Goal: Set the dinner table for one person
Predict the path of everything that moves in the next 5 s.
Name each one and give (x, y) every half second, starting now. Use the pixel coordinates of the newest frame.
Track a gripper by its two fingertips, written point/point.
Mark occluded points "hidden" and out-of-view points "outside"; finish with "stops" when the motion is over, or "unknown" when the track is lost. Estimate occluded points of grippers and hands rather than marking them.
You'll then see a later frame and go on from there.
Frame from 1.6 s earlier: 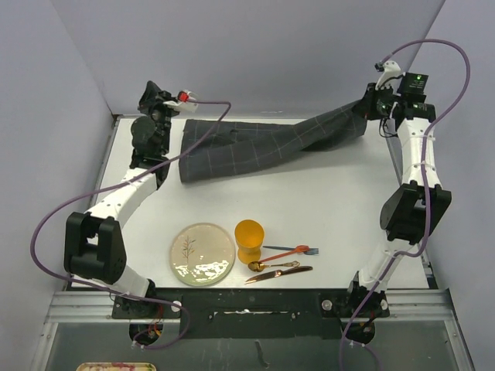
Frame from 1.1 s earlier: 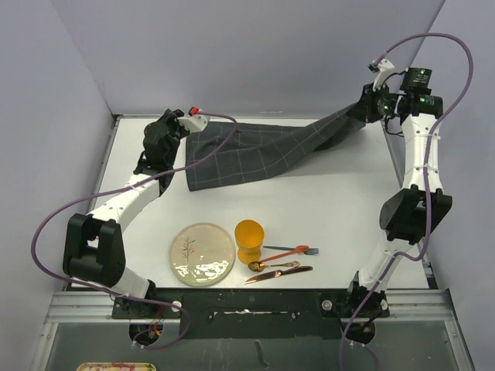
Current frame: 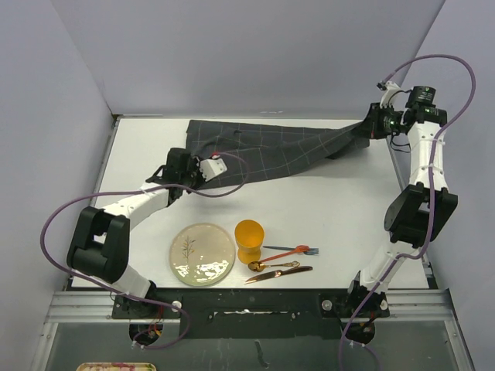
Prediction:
robot's left gripper: (196, 174)/(199, 180) (193, 186)/(196, 193) (196, 182)/(197, 185) (195, 182)/(195, 183) (190, 156)/(190, 157) (184, 155)/(184, 156) (182, 157)/(182, 158) stops
robot's right gripper: (353, 133)/(354, 133) (352, 135)/(353, 135) (352, 134)/(353, 134) (354, 134)/(355, 134) (349, 141)/(350, 142) (341, 150)/(343, 150) (333, 145)/(340, 145) (328, 130)/(335, 128) (339, 133)/(344, 128) (327, 157)/(326, 150) (331, 147)/(327, 141)

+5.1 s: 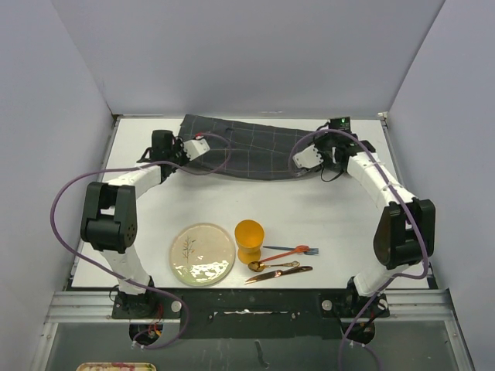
robot's left gripper: (180, 156)/(180, 156) (181, 158)/(181, 159) (181, 160)/(182, 160) (182, 163)/(182, 164) (182, 163)/(182, 163) (182, 160)/(182, 160) (182, 161)/(182, 161) (182, 161)/(182, 161) (181, 161)/(182, 162) (181, 159)/(181, 160) (170, 140)/(171, 140)
robot's right gripper: (333, 143)/(329, 136) (334, 168)/(331, 161) (332, 168)/(329, 161) (332, 163)/(329, 157) (330, 154)/(330, 152) (329, 147)/(328, 145) (330, 155)/(329, 149) (326, 162)/(324, 155) (325, 153)/(324, 151) (325, 142)/(325, 141) (338, 137)/(338, 136)

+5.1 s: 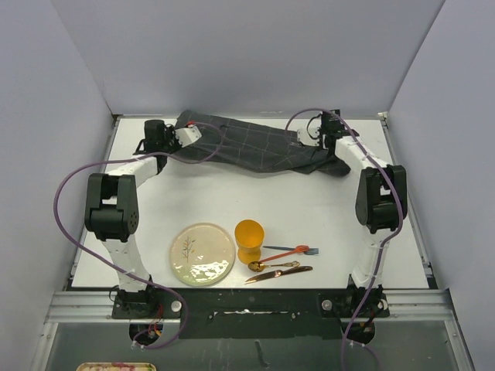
robot's left gripper: (169, 139)/(169, 139) (169, 146)/(169, 147) (159, 151)/(160, 152) (157, 154)/(158, 154) (157, 156)/(157, 156) (157, 156)/(157, 157) (157, 157)/(157, 158) (157, 157)/(157, 158) (159, 157)/(159, 158) (156, 145)/(157, 146) (151, 126)/(151, 127)
robot's right gripper: (340, 139)/(340, 136) (321, 154)/(322, 148) (320, 157)/(323, 148) (327, 146)/(334, 133) (320, 152)/(329, 144) (320, 154)/(328, 148) (322, 154)/(330, 149) (324, 153)/(329, 150) (326, 150)/(327, 149) (328, 144)/(329, 143) (329, 125)/(330, 124)

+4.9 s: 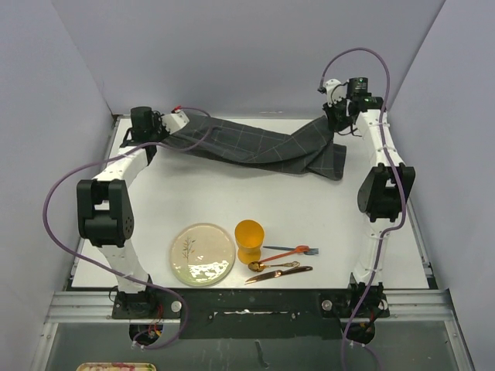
dark grey checked cloth placemat: (253, 145) (251, 139) (247, 128) (243, 116) (241, 124) (240, 146) (233, 124) (236, 99) (249, 125) (247, 159) (247, 170)
robot's left gripper: (152, 127)/(152, 128) (138, 106)/(138, 106) (126, 79)/(126, 80) (118, 75)/(119, 76) (116, 105)/(117, 105) (120, 91)/(121, 91) (135, 69)/(136, 70) (105, 27)/(107, 27) (138, 117)/(139, 117) (154, 139)/(154, 140) (153, 151)/(160, 159)
robot's right gripper: (329, 128)/(331, 127) (333, 108)/(334, 107) (352, 79)/(354, 78) (356, 75)/(358, 75) (353, 105)/(355, 105) (338, 114)/(340, 114) (335, 85)/(337, 84) (352, 51)/(354, 50) (343, 100)/(345, 99) (325, 146)/(327, 144) (318, 154)/(325, 143)

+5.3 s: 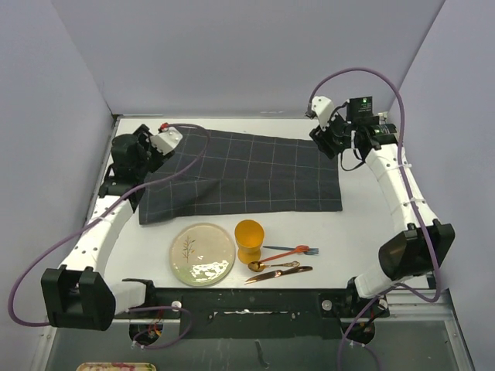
robot's left gripper: (141, 137)/(156, 149) (140, 119)/(155, 129) (145, 123)/(160, 132) (145, 118)/(161, 128) (149, 122)/(166, 132) (147, 121)/(160, 128) (157, 124)/(168, 129) (154, 137)/(165, 141) (152, 138)/(162, 141) (152, 141)/(160, 143) (153, 142)/(157, 143)
robot's right gripper: (320, 148)/(329, 137) (312, 158)/(322, 151) (316, 146)/(328, 139) (321, 151)/(334, 145) (330, 149)/(343, 145) (331, 142)/(345, 139) stops

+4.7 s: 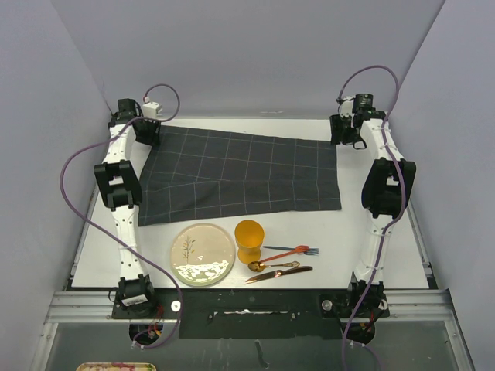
robot's right gripper: (333, 144)/(345, 142) (333, 144)/(344, 142) (330, 145)/(342, 144) (325, 153)/(336, 153) (326, 152)/(336, 151) (326, 152)/(335, 152) (326, 153)/(335, 152) (327, 154)/(335, 153) (327, 156)/(335, 155) (329, 156)/(332, 156) (328, 151)/(330, 151)

